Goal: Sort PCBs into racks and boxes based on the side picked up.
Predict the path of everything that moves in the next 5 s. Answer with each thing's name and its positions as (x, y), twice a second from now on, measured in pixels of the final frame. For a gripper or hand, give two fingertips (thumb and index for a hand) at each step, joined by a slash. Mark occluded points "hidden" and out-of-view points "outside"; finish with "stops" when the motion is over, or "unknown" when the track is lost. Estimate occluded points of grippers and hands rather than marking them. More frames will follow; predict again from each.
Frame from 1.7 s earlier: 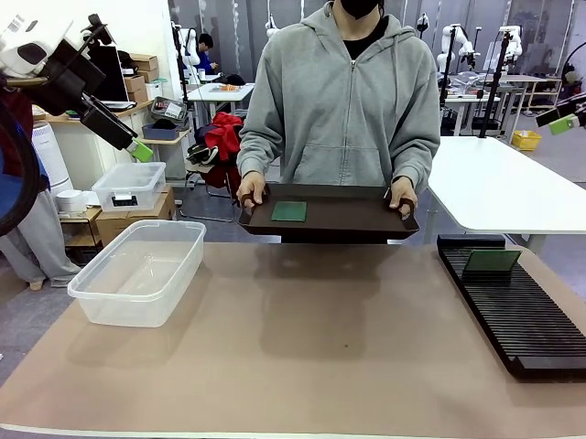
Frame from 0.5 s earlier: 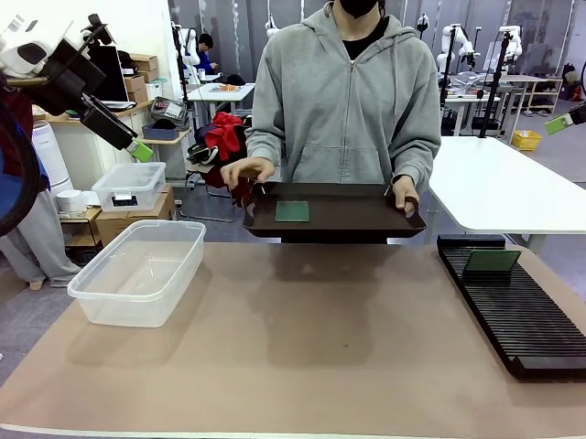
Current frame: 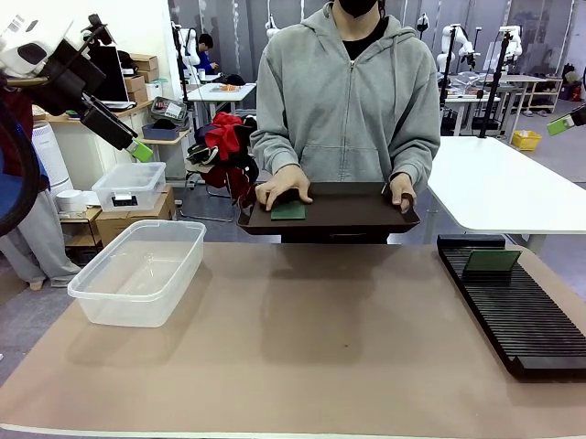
green circuit board: (288, 209) (297, 198) (303, 183) (286, 162) (221, 163) (230, 166) (239, 170) (245, 173) stops
dark brown tray: (329, 209) (331, 208) (332, 207) (332, 209) (333, 207) (337, 209) (342, 212) (344, 215) stops
hand on the left: (309, 201)/(268, 209) (303, 189)/(280, 195) (297, 175)/(290, 181) (279, 159)/(279, 168) (230, 153)/(231, 167) (238, 157)/(239, 169) (246, 161)/(248, 171) (253, 164)/(255, 174) stops
hand on the right: (396, 203)/(405, 209) (398, 203)/(407, 209) (400, 203)/(409, 209) (400, 202)/(409, 208) (403, 201)/(414, 206) (406, 205)/(417, 210) (410, 208)/(420, 214) (412, 212)/(421, 218) stops
robot's left gripper: (147, 158)/(134, 139) (147, 158)/(134, 139) (147, 158)/(134, 139) (147, 158)/(134, 139) (147, 158)/(134, 139) (147, 158)/(134, 139) (147, 158)/(134, 139) (147, 158)/(134, 139) (147, 158)/(134, 139) (147, 159)/(134, 142) (153, 145)/(139, 156)

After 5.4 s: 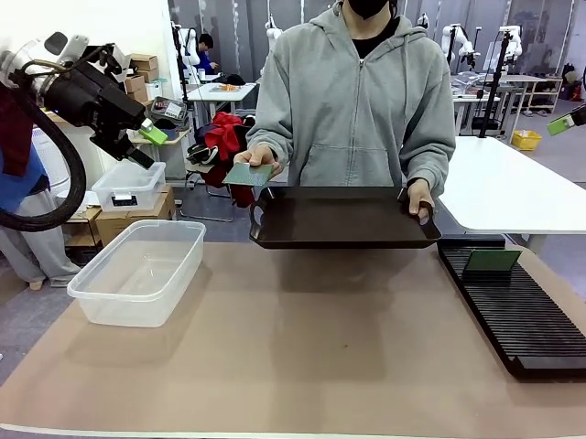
green circuit board: (248, 175) (246, 173) (244, 174) (244, 174) (244, 173) (244, 172) (242, 172) (240, 171) stops
robot's left gripper: (162, 142)/(151, 163) (162, 145)/(150, 165) (185, 139)/(173, 172) (210, 149)/(200, 187) (229, 147)/(222, 187) (236, 149)/(229, 189) (240, 153)/(234, 191) (245, 168)/(245, 168) (242, 161)/(241, 173) (241, 167)/(241, 168) (241, 167)/(241, 169)

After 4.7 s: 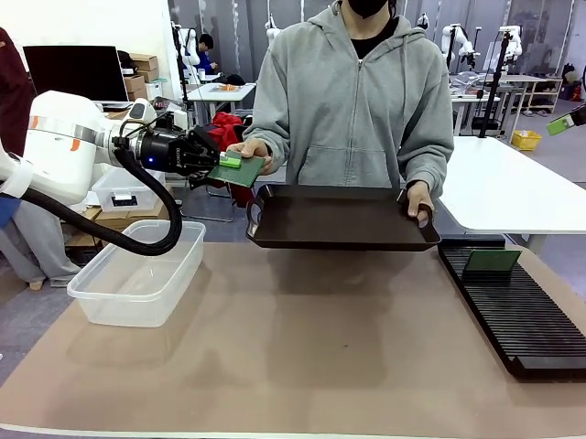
green circuit board: (236, 169) (235, 170) (235, 170) (235, 170) (235, 170) (235, 170) (231, 175) (204, 183) (161, 202) (150, 227) (157, 247)
hand on the left: (245, 156)/(250, 168) (245, 157)/(250, 169) (252, 173)/(247, 183) (260, 193)/(243, 200) (257, 202)/(241, 207) (264, 202)/(249, 207) (268, 201)/(253, 204) stops
hand on the right: (412, 215)/(422, 219) (411, 214)/(422, 219) (409, 212)/(420, 217) (406, 209)/(418, 214) (403, 202)/(415, 205) (410, 204)/(422, 208) stops
robot's left gripper: (241, 167)/(241, 168) (241, 168)/(240, 169) (241, 168)/(241, 169) (241, 168)/(241, 169) (241, 168)/(241, 169) (241, 168)/(241, 169) (241, 168)/(241, 169) (212, 182)/(212, 183) (162, 200)/(161, 200) (151, 224)/(150, 224) (157, 241)/(156, 242)

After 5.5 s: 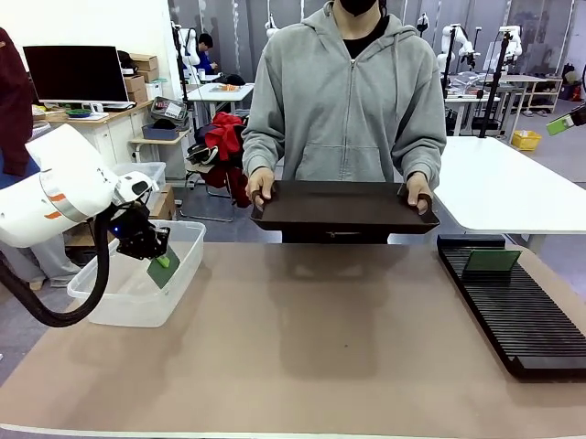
green circuit board: (164, 267) (159, 276) (157, 279) (153, 283) (152, 286) stops
robot's left gripper: (165, 265)/(164, 265) (161, 278)/(161, 278) (166, 275)/(152, 278) (165, 263)/(143, 268) (165, 260)/(134, 267) (166, 255)/(134, 263) (166, 256)/(134, 264) (167, 255)/(137, 262) (138, 217)/(118, 221) (123, 167)/(110, 161) (133, 147)/(126, 140)

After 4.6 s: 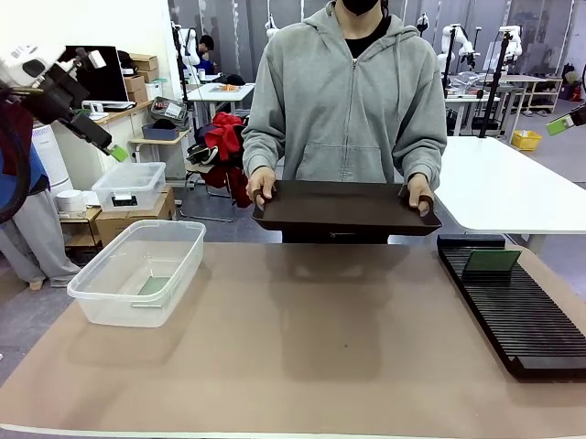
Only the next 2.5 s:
robot's left gripper: (123, 160)/(111, 153) (134, 146)/(129, 138) (137, 146)/(132, 138) (137, 146)/(132, 138) (135, 132)/(126, 128) (135, 130)/(125, 126)

